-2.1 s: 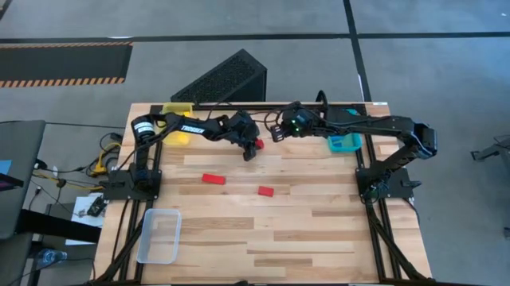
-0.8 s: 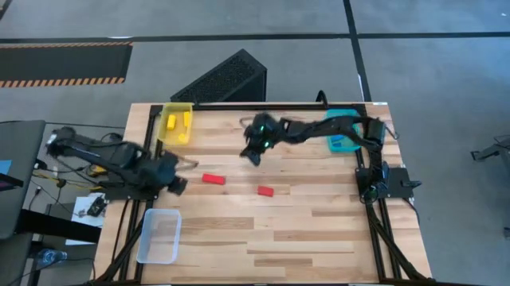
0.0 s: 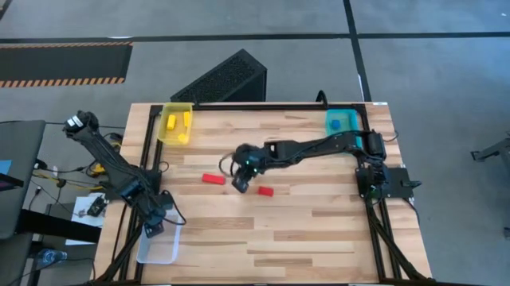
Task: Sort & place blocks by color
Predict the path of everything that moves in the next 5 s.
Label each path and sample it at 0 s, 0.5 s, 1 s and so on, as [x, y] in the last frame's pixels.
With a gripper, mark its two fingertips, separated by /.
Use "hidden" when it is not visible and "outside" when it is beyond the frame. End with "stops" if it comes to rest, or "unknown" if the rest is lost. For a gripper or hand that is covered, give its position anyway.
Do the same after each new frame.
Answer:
short red block: [265, 191] hidden [265, 191] [265, 191] [265, 191] hidden hidden [230, 164] [229, 164] [227, 163] [225, 162]
robot's left gripper: [156, 222]/[157, 228] [157, 221]/[158, 228] [170, 210]/[172, 219] [177, 198]/[180, 206] [185, 182]/[188, 190] [187, 168]/[193, 174] [201, 158]/[205, 163] [214, 159]/[219, 163] [225, 163]/[229, 165] [230, 166]/[233, 167] [233, 165]/[233, 165]
robot's right gripper: [233, 174]/[234, 172] [258, 194]/[259, 192] [264, 195]/[269, 185] [267, 194]/[270, 183] [268, 200]/[270, 190] [248, 179]/[252, 175] [236, 169]/[239, 165] [232, 171]/[235, 166] stops

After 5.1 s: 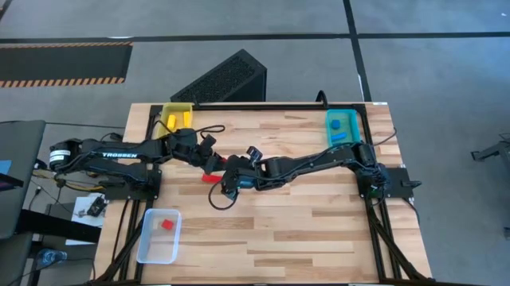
short red block: [224, 162] [200, 168] [169, 193] [166, 209] [166, 221] [166, 234] [166, 244] stops
long red block: [214, 180] [214, 180] [214, 180] [214, 180] [214, 172] [214, 165] [213, 158] [213, 150] [213, 149] [210, 158] [165, 207]
robot's left gripper: [232, 165]/[232, 166] [204, 169]/[205, 170] [173, 195]/[173, 196] [168, 210]/[168, 211] [162, 217]/[162, 221] [170, 216]/[170, 222] [191, 175]/[192, 178] [195, 142]/[198, 147] [208, 144]/[209, 149] [207, 153]/[207, 154] [166, 201]/[166, 201]
robot's right gripper: [227, 173]/[232, 166] [220, 175]/[228, 164] [217, 176]/[223, 165] [219, 187]/[224, 175] [219, 186]/[224, 176] [222, 185]/[224, 182] [225, 163]/[227, 158] [222, 158]/[226, 152] [223, 156]/[226, 151] [222, 157]/[226, 150] [221, 162]/[225, 153]

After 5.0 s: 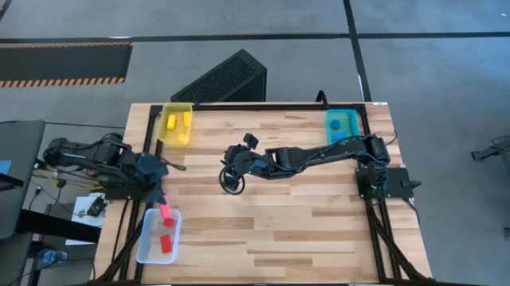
long red block: [165, 207] [164, 223] [164, 233] stops
robot's left gripper: [166, 201]/[166, 201] [166, 218]/[167, 219] [164, 215]/[167, 219] [195, 172]/[197, 174] [228, 133]/[228, 134] [227, 96]/[227, 96] [228, 105]/[228, 105] [222, 131]/[222, 131] [210, 145]/[210, 145] [207, 145]/[207, 145] [197, 142]/[197, 142]
robot's right gripper: [221, 162]/[225, 153] [224, 161]/[228, 155] [229, 176]/[233, 171] [230, 153]/[229, 152] [272, 125]/[271, 124] [279, 121]/[279, 121] [272, 121]/[272, 121] [278, 146]/[278, 146] [293, 155]/[293, 155] [292, 156]/[292, 156] [308, 167]/[308, 167]

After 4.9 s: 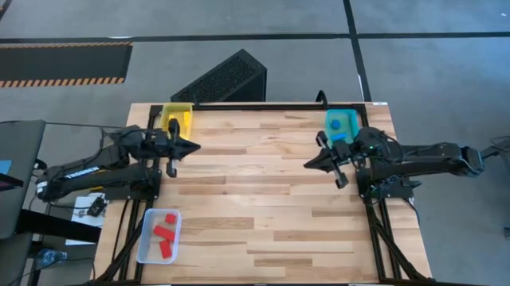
robot's left gripper: [201, 146]/[201, 146] [195, 143]/[195, 143] [193, 151]/[193, 151] [199, 164]/[199, 164] [199, 162]/[199, 162] [199, 156]/[199, 156] [198, 151]/[198, 151] stops
robot's right gripper: [303, 167]/[303, 167] [321, 171]/[321, 170] [322, 172]/[321, 172] [320, 167]/[320, 166] [319, 168]/[319, 167] [316, 173]/[316, 172] stops

